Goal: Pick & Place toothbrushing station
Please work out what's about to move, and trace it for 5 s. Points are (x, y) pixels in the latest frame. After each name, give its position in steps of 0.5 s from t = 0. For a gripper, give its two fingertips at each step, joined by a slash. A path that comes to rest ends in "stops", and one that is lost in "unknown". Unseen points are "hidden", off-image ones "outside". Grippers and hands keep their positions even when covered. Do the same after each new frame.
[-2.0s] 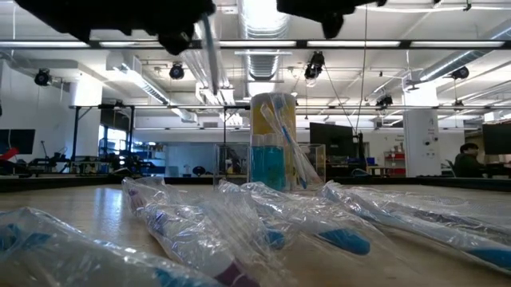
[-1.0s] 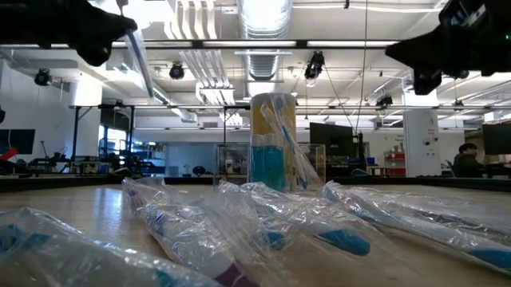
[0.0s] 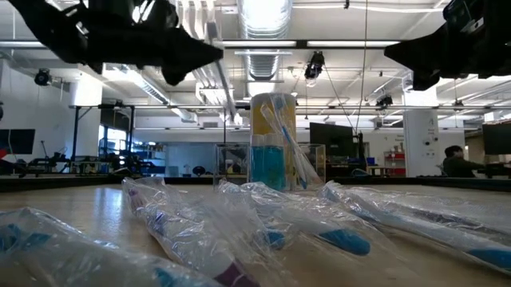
wrapped white and blue toothbrush: (221, 70) (226, 97) (232, 125) (229, 138) (221, 142) stops
robot's left gripper: (217, 53)/(217, 52) (232, 93)/(232, 93) (236, 121)/(236, 120) (232, 124)/(234, 122) (219, 122)/(223, 117) (180, 103)/(182, 94) (146, 71)/(139, 54) (133, 66)/(132, 65) (132, 67)/(131, 66) (131, 72)/(131, 72) (131, 67)/(131, 67)
robot's right gripper: (383, 51)/(383, 51) (383, 52)/(383, 52) (383, 52)/(383, 52) (383, 52)/(383, 52) (383, 52)/(383, 52) (383, 52)/(383, 52) (383, 52)/(383, 52) (384, 52)/(384, 52) (381, 76)/(381, 76) (378, 106)/(378, 106) (464, 149)/(447, 164)

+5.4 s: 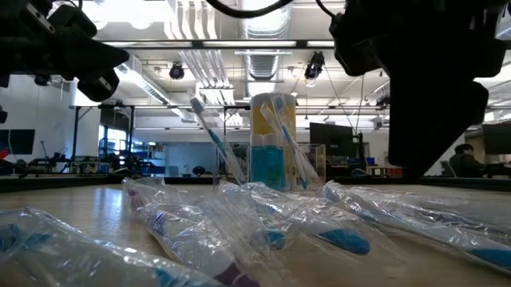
wrapped dark purple toothbrush: (431, 213) (432, 212) (434, 211) (441, 206) (383, 66) (268, 39) (243, 42) (226, 38) (222, 29) (218, 32) (215, 34)
robot's left gripper: (129, 65)/(128, 64) (126, 63)/(125, 61) (126, 62)/(125, 61) (125, 58)/(125, 57) (125, 40)/(125, 39) (132, 35)/(130, 32) (176, 66)/(168, 56) (218, 42)/(208, 25) (223, 32)/(214, 16) (225, 34)/(219, 19) (222, 28)/(220, 22)
robot's right gripper: (394, 164)/(408, 179) (403, 224)/(423, 228) (431, 223)/(438, 222) (425, 214)/(425, 214) (330, 54)/(330, 55) (243, 17)/(244, 18) (241, 24)/(241, 24) (222, 4)/(222, 5) (221, 3)/(222, 3) (216, 12)/(216, 12) (215, 11)/(215, 11)

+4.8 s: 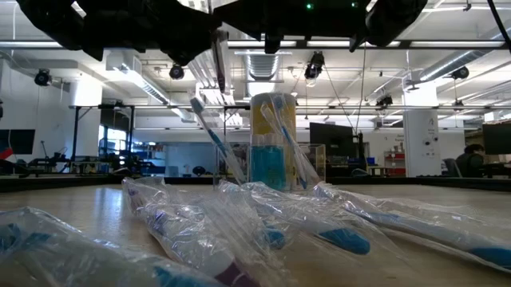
wrapped dark purple toothbrush: (216, 34) (215, 33) (203, 30) (146, 29) (143, 34) (140, 40) (171, 63) (210, 90) (227, 109) (229, 123) (229, 130)
robot's left gripper: (224, 32)/(219, 21) (220, 24)/(219, 23) (209, 19)/(208, 18) (150, 17)/(149, 16) (140, 23)/(139, 22) (146, 36)/(145, 35) (181, 71)/(181, 70) (223, 81)/(223, 80) (236, 108)/(237, 107) (235, 117)/(235, 116) (236, 114)/(237, 113)
robot's right gripper: (215, 11)/(215, 11) (215, 10)/(215, 11) outside outside (386, 11)/(385, 11) (392, 30)/(392, 30) (391, 32)/(391, 32) (390, 34)/(390, 35) stops

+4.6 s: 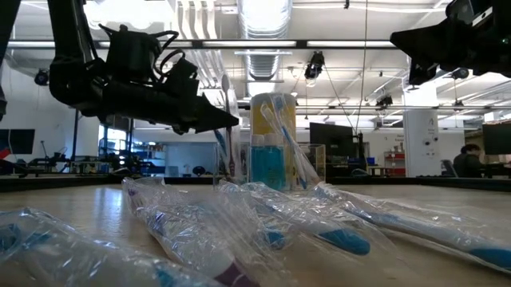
wrapped dark purple toothbrush: (229, 126) (229, 131) (225, 134) (222, 135) stops
robot's left gripper: (235, 118)/(235, 118) (236, 114)/(237, 112) (233, 108)/(236, 102) (208, 48)/(208, 40) (151, 40)/(151, 37) (129, 48)/(129, 48) (119, 71)/(119, 71) (116, 70)/(115, 70) (115, 73)/(114, 72) stops
robot's right gripper: (390, 38)/(390, 38) (390, 38)/(389, 38) (390, 38)/(389, 38) (390, 39)/(389, 39) (389, 43)/(389, 43) (388, 46)/(387, 46) (380, 66)/(380, 66) (363, 93)/(363, 94) (331, 126)/(332, 128) (336, 146)/(350, 158) (331, 188)/(354, 194)

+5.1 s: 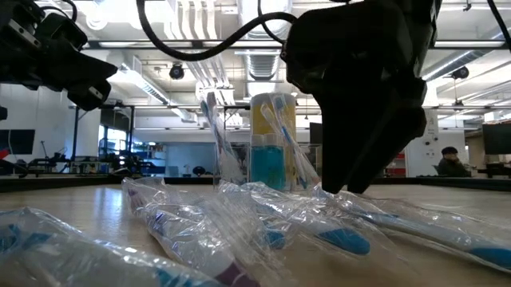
wrapped blue-handled toothbrush: (418, 224) (421, 225) (417, 208) (416, 159) (415, 102) (415, 45) (420, 51) (417, 51) (398, 20) (362, 6) (327, 14)
robot's right gripper: (327, 188)/(351, 194) (335, 212)/(353, 210) (355, 214)/(358, 213) (320, 87)/(321, 87) outside outside (413, 19)/(412, 19) (413, 16)/(412, 16) outside outside outside

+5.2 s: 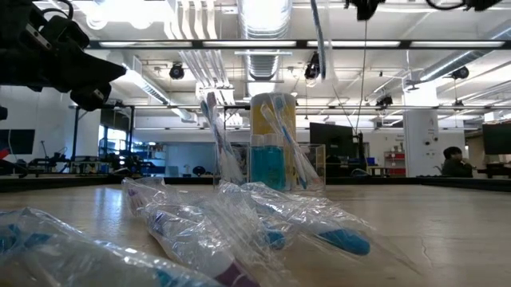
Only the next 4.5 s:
wrapped blue-handled toothbrush: (317, 21) (307, 85) (301, 130) (300, 140) stops
robot's left gripper: (121, 77)/(121, 76) (122, 77)/(121, 76) (122, 77)/(121, 76) (122, 77)/(121, 76) (121, 78)/(121, 77) (119, 77)/(119, 76) (118, 74)/(118, 73) (118, 72)/(117, 71) (118, 67)/(118, 66) (119, 65)/(118, 64)
robot's right gripper: outside (297, 58)/(297, 58) (289, 104)/(289, 104) (289, 117)/(289, 117) (285, 106)/(290, 108) (292, 56)/(297, 66) (295, 55)/(300, 65) (285, 33)/(286, 38) outside (407, 18)/(406, 18)

